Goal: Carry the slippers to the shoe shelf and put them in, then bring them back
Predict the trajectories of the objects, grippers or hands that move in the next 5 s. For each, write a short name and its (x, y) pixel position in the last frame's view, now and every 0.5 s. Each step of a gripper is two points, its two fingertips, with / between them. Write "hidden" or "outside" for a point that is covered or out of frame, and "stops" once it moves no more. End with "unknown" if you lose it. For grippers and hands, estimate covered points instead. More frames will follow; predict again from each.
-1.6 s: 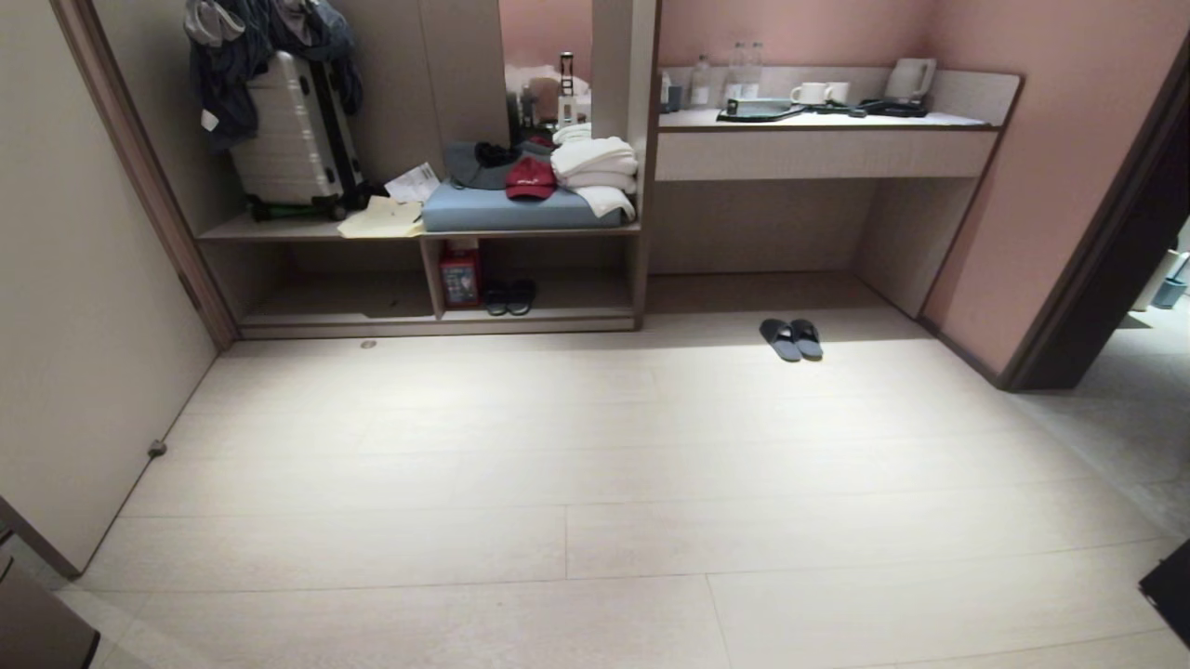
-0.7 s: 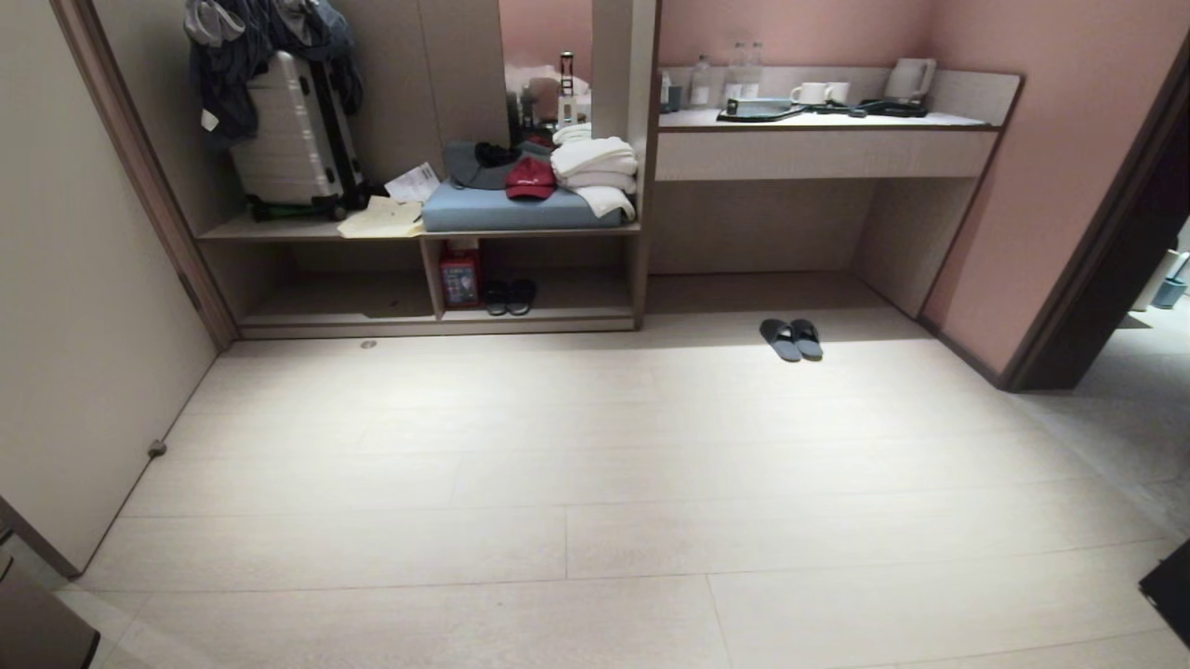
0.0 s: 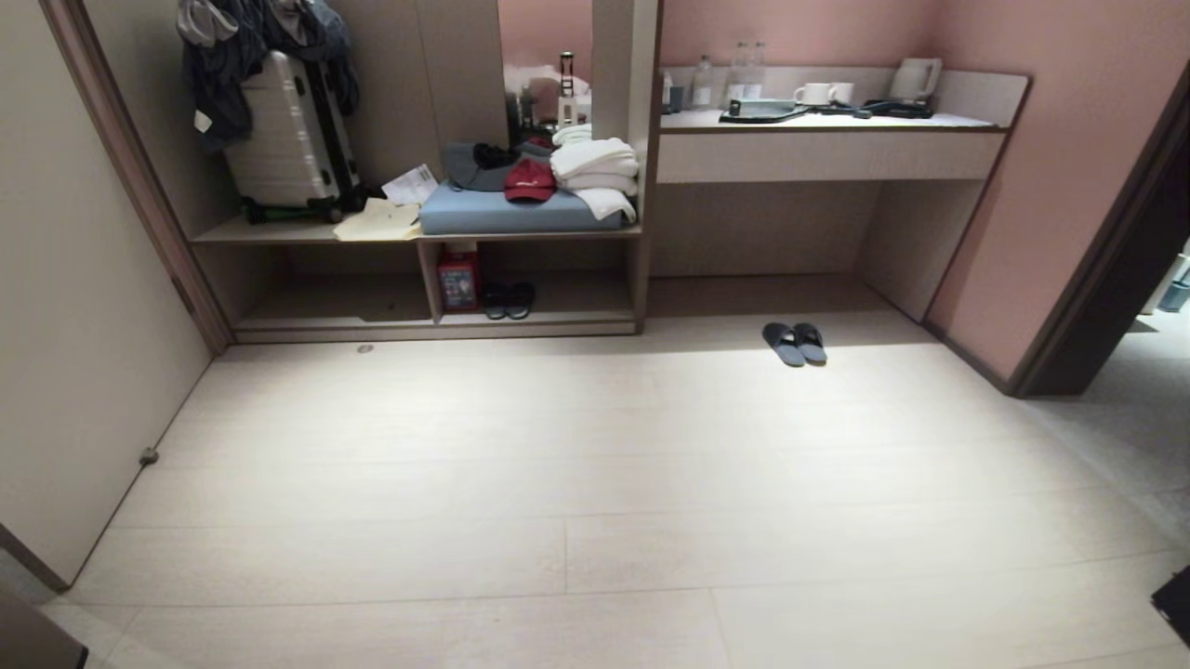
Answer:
dark grey slipper: (783, 344) (793, 360) (803, 375) (813, 391) (827, 411) (843, 433) (858, 458) (877, 487) (900, 520) (922, 553) (933, 575)
dark grey slipper: (809, 344) (820, 360) (832, 375) (843, 391) (859, 411) (876, 433) (895, 457) (915, 484) (940, 517) (965, 549) (978, 571)

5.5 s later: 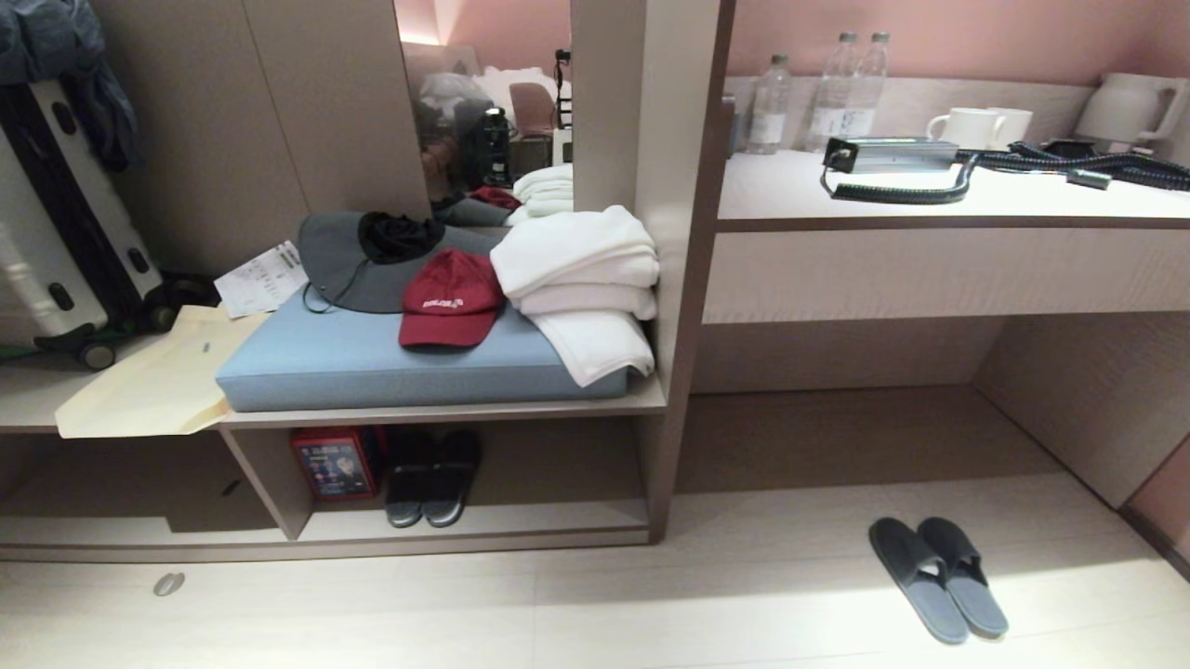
dark grey slipper: (917, 580) (875, 582) (833, 585) (791, 587) (746, 591) (706, 592) (698, 578) (703, 556) (706, 528) (710, 501) (714, 474)
dark grey slipper: (961, 576) (921, 579) (880, 582) (839, 586) (796, 589) (757, 590) (748, 577) (754, 556) (756, 528) (763, 501) (770, 474)

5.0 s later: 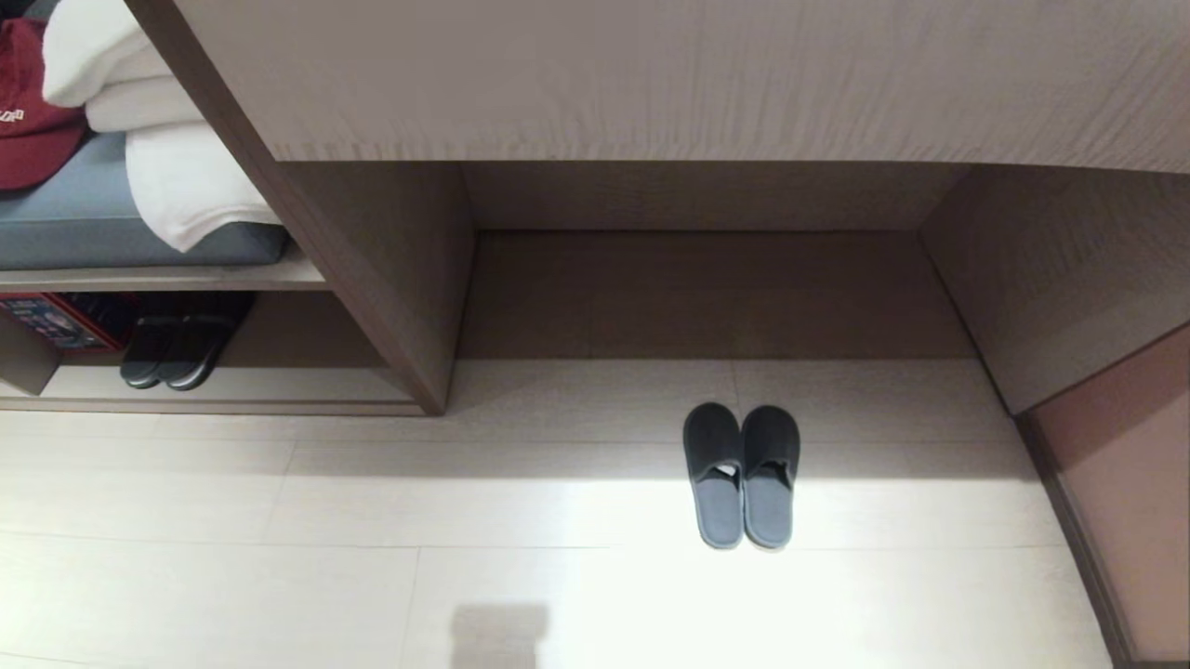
dark grey slipper: (714, 474) (720, 448) (727, 422) (739, 396) (751, 370) (768, 344) (790, 315) (812, 291) (826, 277) stops
dark grey slipper: (770, 474) (778, 450) (788, 424) (803, 398) (821, 374) (845, 346) (877, 319) (906, 295) (925, 282) stops
robot's right gripper: outside outside outside outside outside outside outside outside outside outside (1001, 480)/(1005, 479)

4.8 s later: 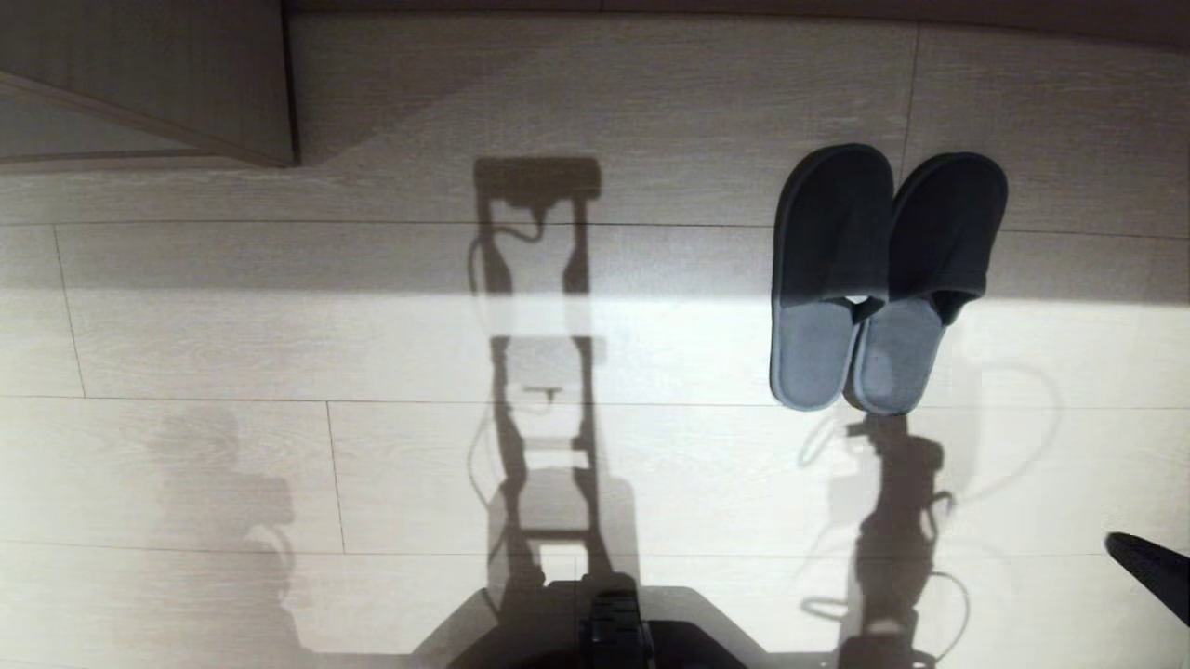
dark grey slipper: (827, 275) (827, 275) (827, 275) (827, 275) (827, 275) (827, 275) (827, 272) (827, 244) (832, 232) (835, 229) (898, 217)
dark grey slipper: (928, 281) (928, 281) (928, 281) (928, 281) (928, 281) (928, 281) (928, 281) (931, 263) (935, 259) (944, 250) (1010, 243)
robot's right gripper: (1114, 534)/(1117, 533) (866, 428)/(905, 418) (830, 366)/(908, 347) (846, 335)/(944, 315) (845, 316)/(947, 301) (844, 302)/(945, 298) (837, 275)/(937, 277) (834, 237)/(933, 241) (844, 230)/(892, 231) (860, 224)/(875, 225) (934, 199)/(939, 199)

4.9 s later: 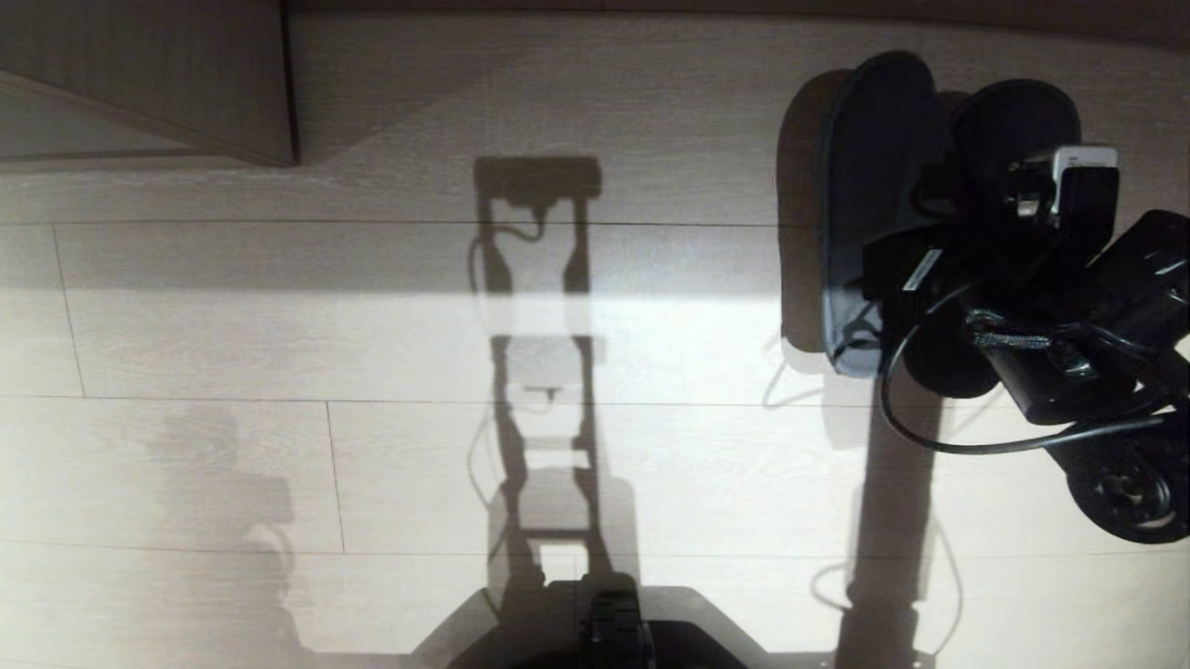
dark grey slipper: (880, 212) (1019, 249) (1150, 315) hidden (1177, 567) (1155, 606) (1138, 636) stops
dark grey slipper: (995, 236) (1110, 286) hidden hidden hidden hidden (1184, 613) (1184, 613) hidden hidden hidden
robot's right gripper: (924, 200)/(928, 200) (1022, 214)/(1027, 214) outside outside outside outside outside stops

